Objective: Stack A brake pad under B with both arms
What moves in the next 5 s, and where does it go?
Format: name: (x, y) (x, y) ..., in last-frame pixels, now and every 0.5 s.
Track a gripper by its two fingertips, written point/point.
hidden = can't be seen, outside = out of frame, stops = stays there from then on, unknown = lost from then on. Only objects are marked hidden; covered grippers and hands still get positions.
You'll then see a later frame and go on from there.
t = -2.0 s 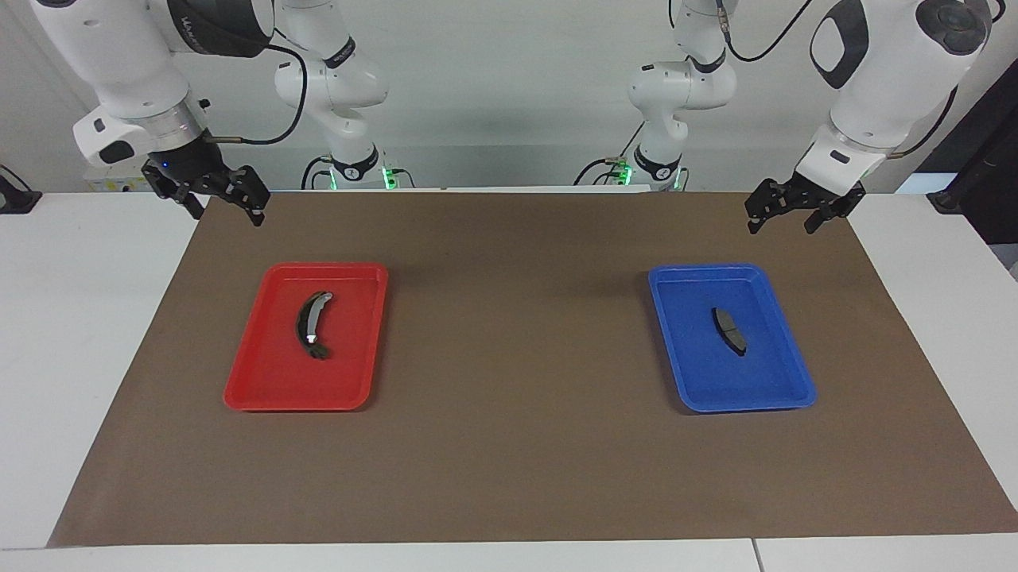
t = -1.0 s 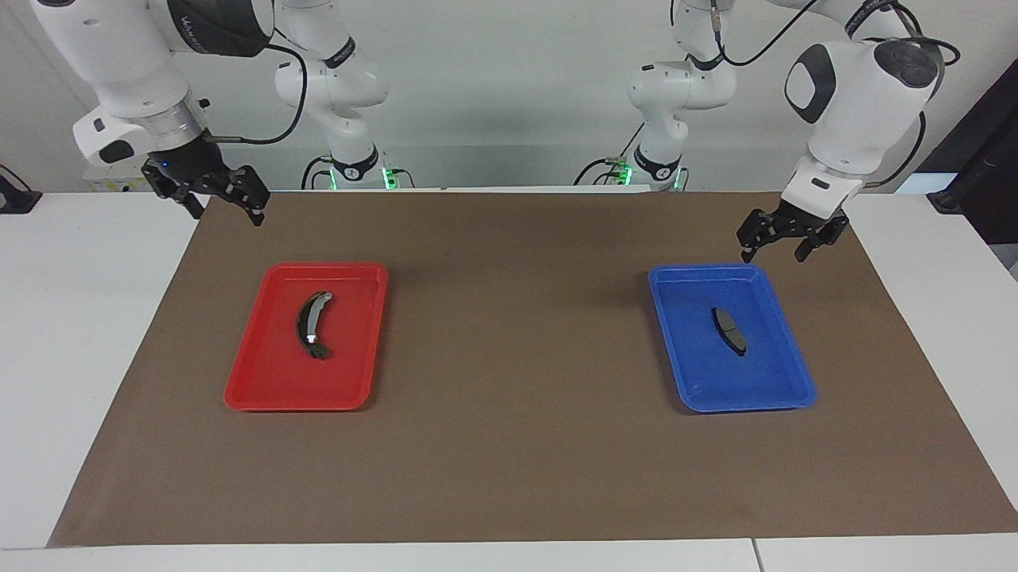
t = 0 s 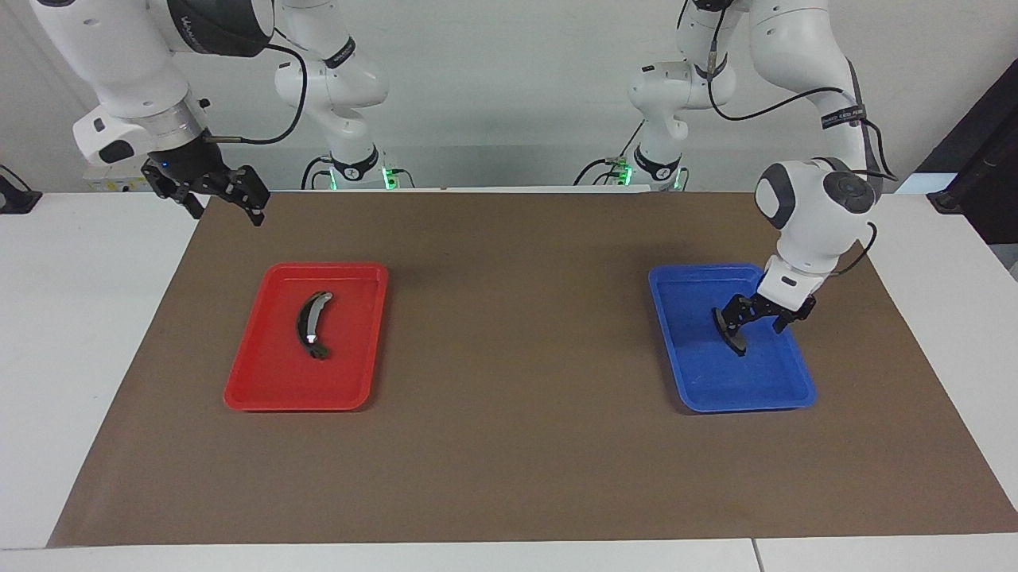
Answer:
small dark brake pad: (728, 331) (728, 331) (728, 326) (704, 316) (610, 311) (543, 325) (533, 331) stops
curved black and grey brake shoe: (313, 324) (313, 324) (313, 324) (313, 324) (313, 324) (313, 324) (313, 324) (313, 324) (313, 324) (317, 321) (361, 323)
robot's left gripper: (733, 334)/(776, 330) (724, 341)/(764, 337) (726, 342)/(749, 340) (714, 322)/(730, 321) (601, 318)/(617, 316) (536, 337)/(551, 335) (525, 344)/(562, 340) (604, 305)/(648, 297) (717, 276)/(764, 270) (777, 215)/(830, 215) (776, 211)/(830, 212)
robot's right gripper: (200, 215)/(257, 221) (200, 215)/(257, 221) (200, 215)/(257, 221) (200, 215)/(257, 221) (196, 227)/(252, 234) (223, 285)/(274, 289) (281, 324)/(326, 322) (289, 333)/(332, 328) (295, 333)/(328, 329) (304, 328)/(323, 325) (339, 328)/(360, 326)

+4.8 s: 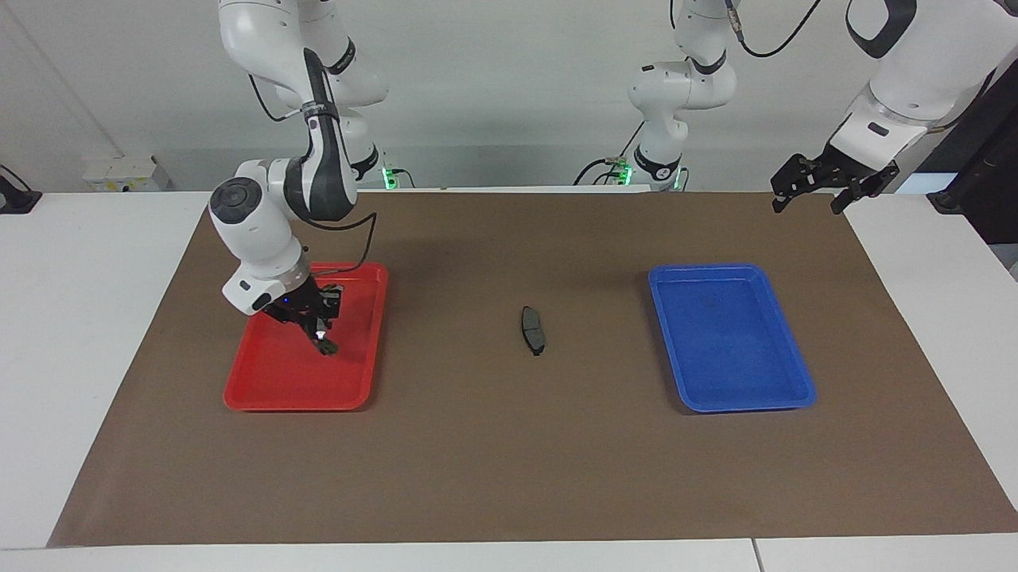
curved black and grey brake shoe: (320, 321) (415, 325) (491, 328) (524, 328) stops
robot's right gripper: (307, 328)/(328, 326) (399, 326)/(420, 324) (478, 337)/(498, 335) (506, 335)/(525, 329) (512, 339)/(530, 333) (511, 339)/(529, 333) (511, 339)/(529, 333) (506, 336)/(543, 326) (445, 325)/(492, 320) (309, 317)/(361, 324) (219, 247)/(274, 256)

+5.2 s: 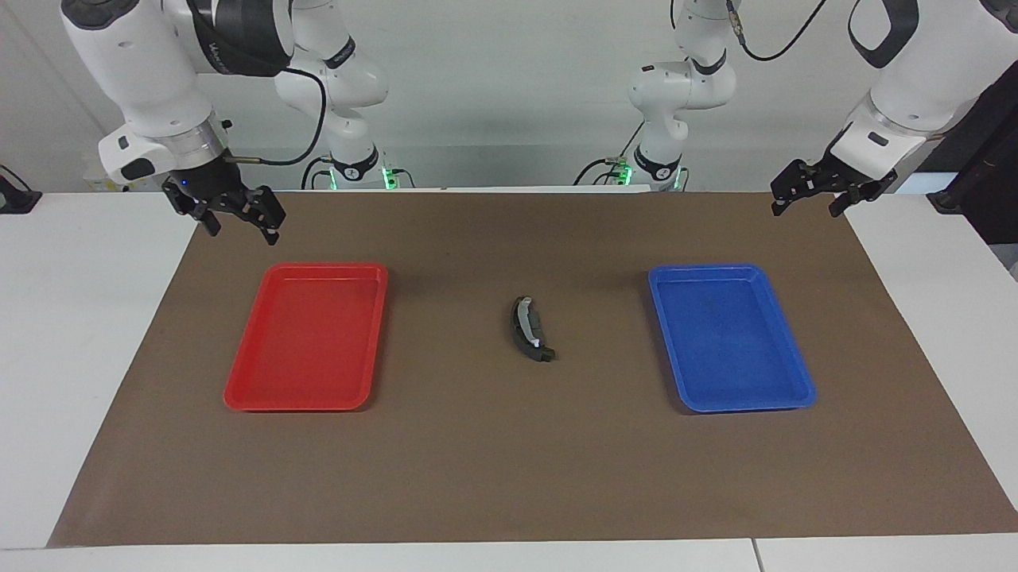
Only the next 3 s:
robot's right gripper: (217, 230)/(271, 239) (204, 206)/(261, 212) stops

